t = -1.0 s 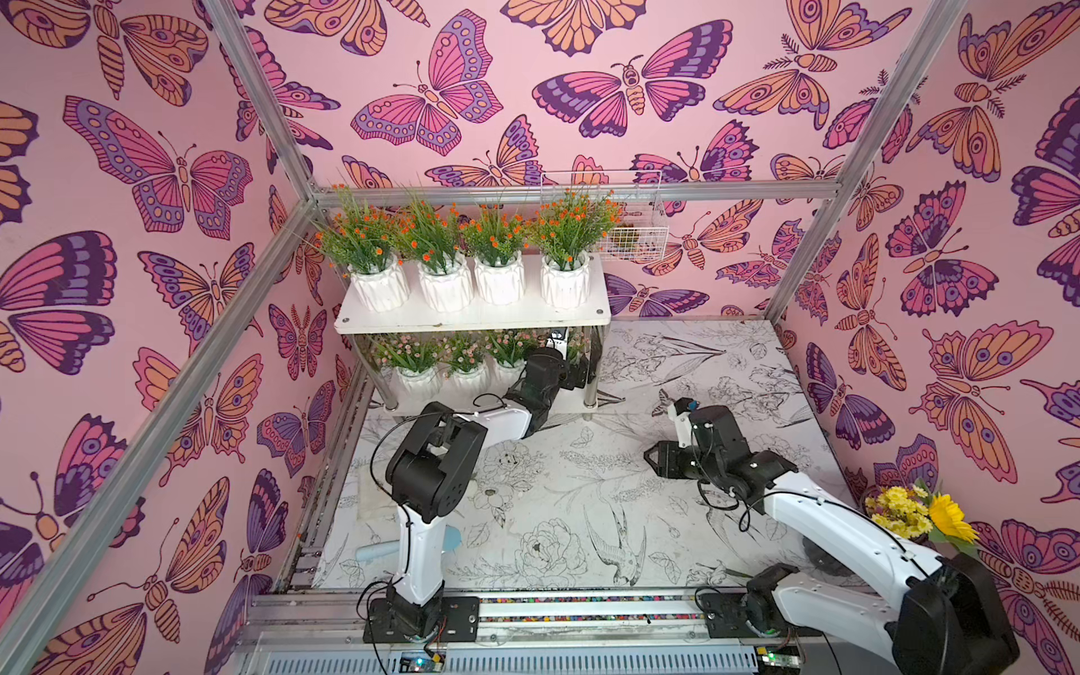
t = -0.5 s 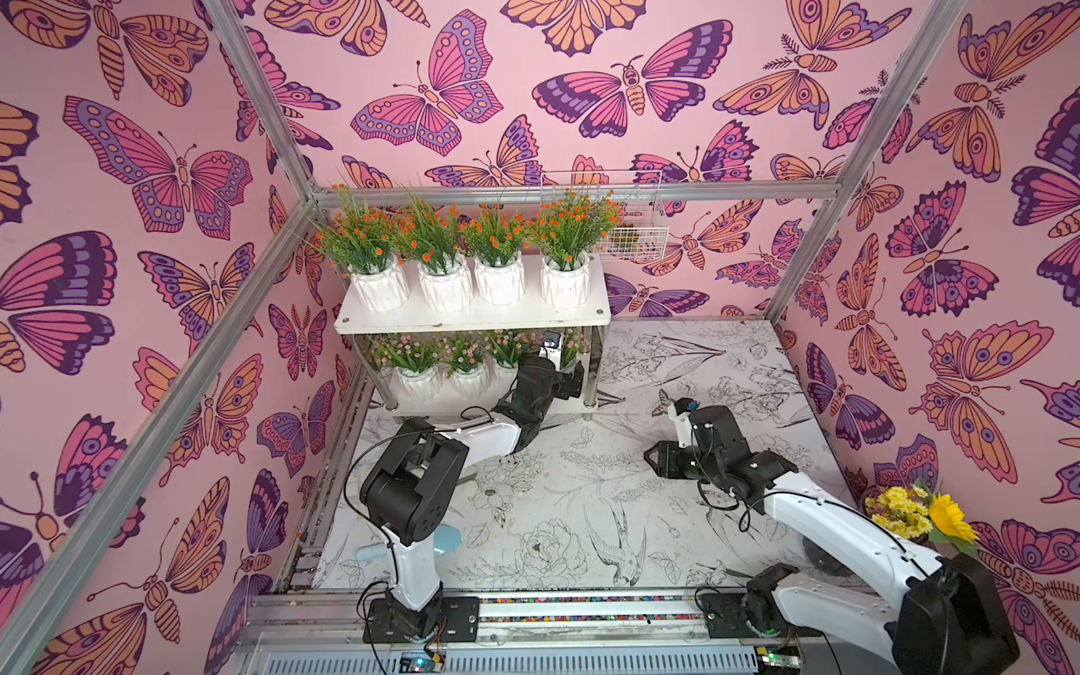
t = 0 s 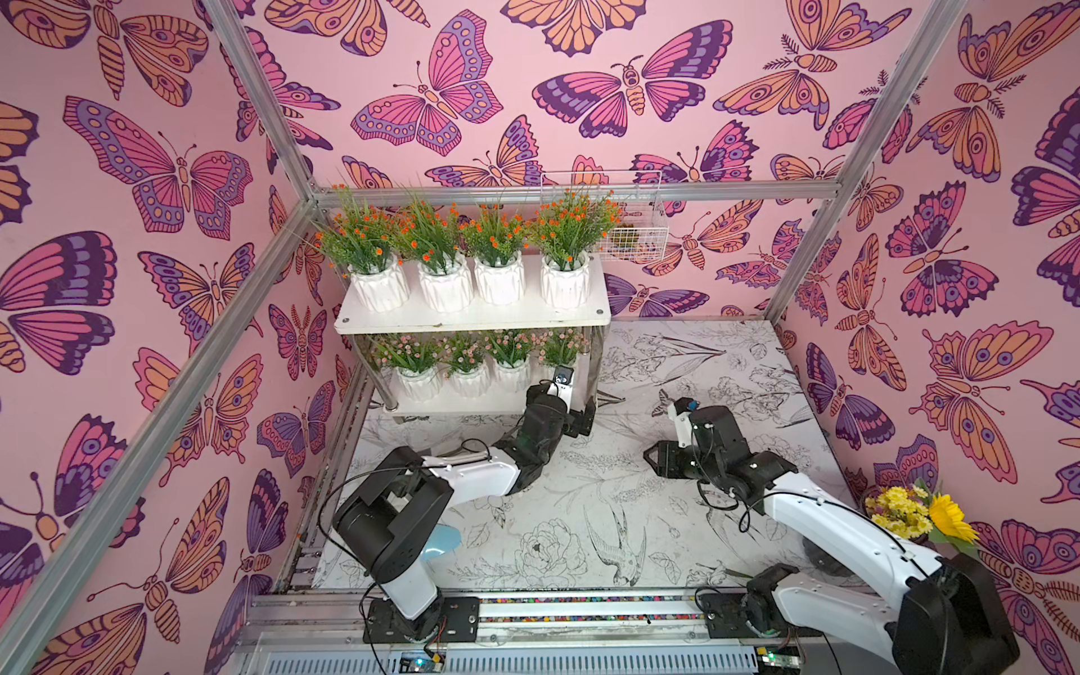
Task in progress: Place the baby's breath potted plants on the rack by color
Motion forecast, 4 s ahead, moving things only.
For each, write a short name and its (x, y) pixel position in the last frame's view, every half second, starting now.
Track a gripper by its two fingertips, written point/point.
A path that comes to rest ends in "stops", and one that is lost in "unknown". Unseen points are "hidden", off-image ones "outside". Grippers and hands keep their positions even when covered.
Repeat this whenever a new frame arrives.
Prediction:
robot's left gripper: (551, 385)/(592, 398) (534, 413)/(578, 425) (492, 419)/(539, 429) (456, 416)/(504, 419) (414, 407)/(459, 402) (406, 418)/(448, 408) (409, 420)/(450, 413) stops
robot's right gripper: (645, 455)/(660, 456) (640, 457)/(663, 458) (641, 449)/(676, 451) (669, 421)/(709, 429) (723, 397)/(767, 410) (730, 401)/(772, 413) (708, 407)/(748, 413) stops

